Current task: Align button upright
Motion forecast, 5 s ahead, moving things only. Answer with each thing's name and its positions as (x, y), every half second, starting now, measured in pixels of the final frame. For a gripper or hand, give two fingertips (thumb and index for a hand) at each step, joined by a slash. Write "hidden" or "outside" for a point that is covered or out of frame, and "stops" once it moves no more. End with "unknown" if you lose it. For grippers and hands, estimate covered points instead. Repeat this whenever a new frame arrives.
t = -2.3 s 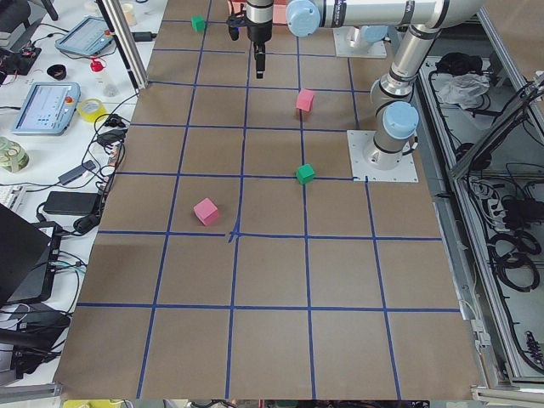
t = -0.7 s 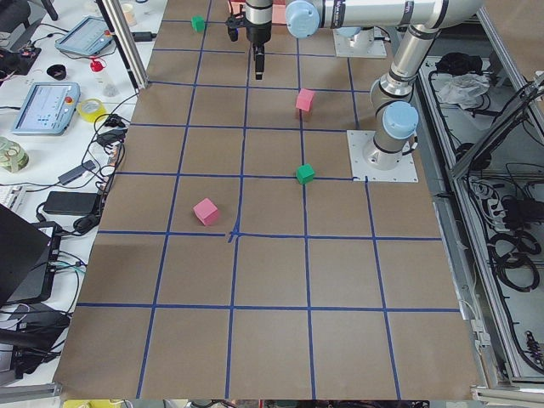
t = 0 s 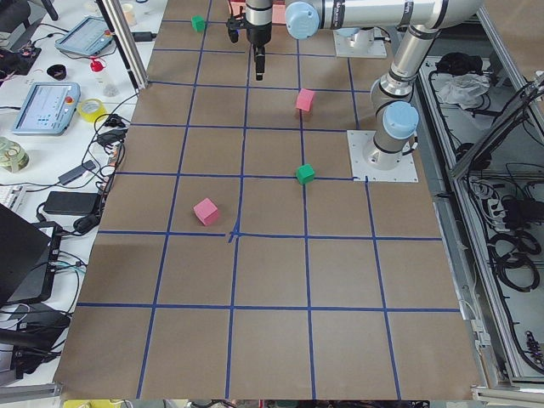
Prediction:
yellow-capped push button: hidden hidden hidden hidden hidden hidden hidden hidden hidden (235, 4) (235, 41)
robot's right gripper: (264, 1)/outside (264, 3)/outside (266, 6)/outside (266, 9)/(266, 0) (266, 11)/(266, 2) (266, 11)/(267, 6) (265, 9)/(265, 4) outside outside (236, 7)/(237, 2) (233, 54)/(234, 48)

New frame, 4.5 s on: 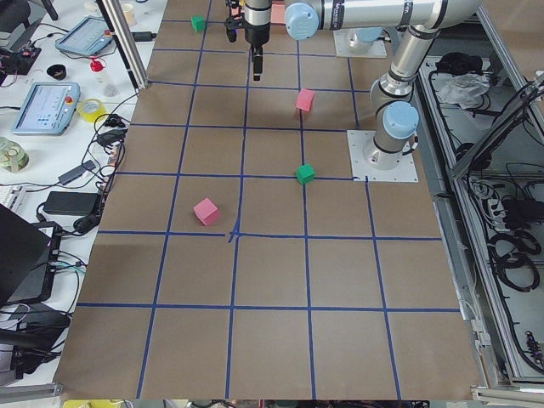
yellow-capped push button: (235, 4) (235, 42) (235, 78) (240, 82) (244, 85) stops
person's hand: outside outside outside outside outside outside outside outside (466, 233)/(468, 243) (481, 174)/(482, 183) (500, 98)/(501, 106)
robot's left gripper: (257, 82)/(255, 65) (257, 83)/(255, 66) (257, 83)/(255, 66) (257, 83)/(255, 66) (256, 83)/(255, 66) (257, 83)/(255, 67) (258, 85)/(256, 68) (252, 91)/(251, 73) (244, 91)/(243, 73) (245, 86)/(243, 69) (247, 91)/(246, 74)
robot's right gripper: (236, 9)/(236, 4) (233, 56)/(234, 50) (237, 83)/(237, 77) (242, 89)/(242, 83) (245, 91)/(245, 84) (243, 79)/(238, 68) (240, 31)/(236, 19) outside outside stops

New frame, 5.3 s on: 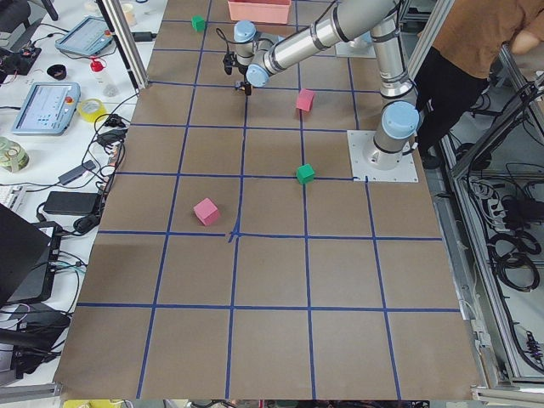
yellow-capped push button: (244, 85) (244, 85) (244, 85) (243, 80) (241, 70) (239, 60) (243, 62) (248, 68) (252, 74) stops
robot's left gripper: (250, 95)/(250, 79) (252, 95)/(252, 79) (252, 90)/(252, 83) (254, 87)/(252, 80) (255, 73)/(250, 67) (252, 59)/(243, 55) (254, 63)/(245, 60) (258, 68)/(250, 67) stops

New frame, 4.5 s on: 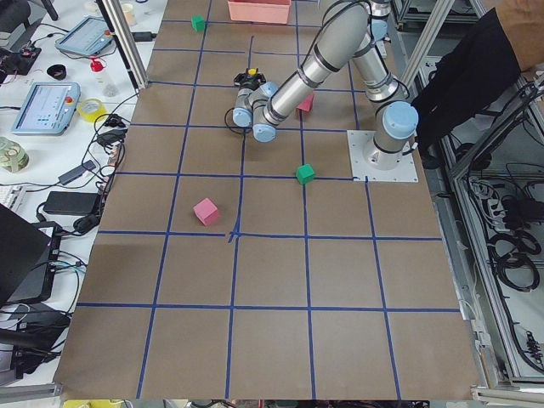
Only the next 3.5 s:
robot's left gripper: (258, 69)/(249, 69) (257, 70)/(249, 70) (262, 72)/(247, 71) (256, 69)/(236, 67) (240, 65)/(218, 58) (243, 98)/(231, 80) (258, 88)/(251, 71) (258, 84)/(250, 67)

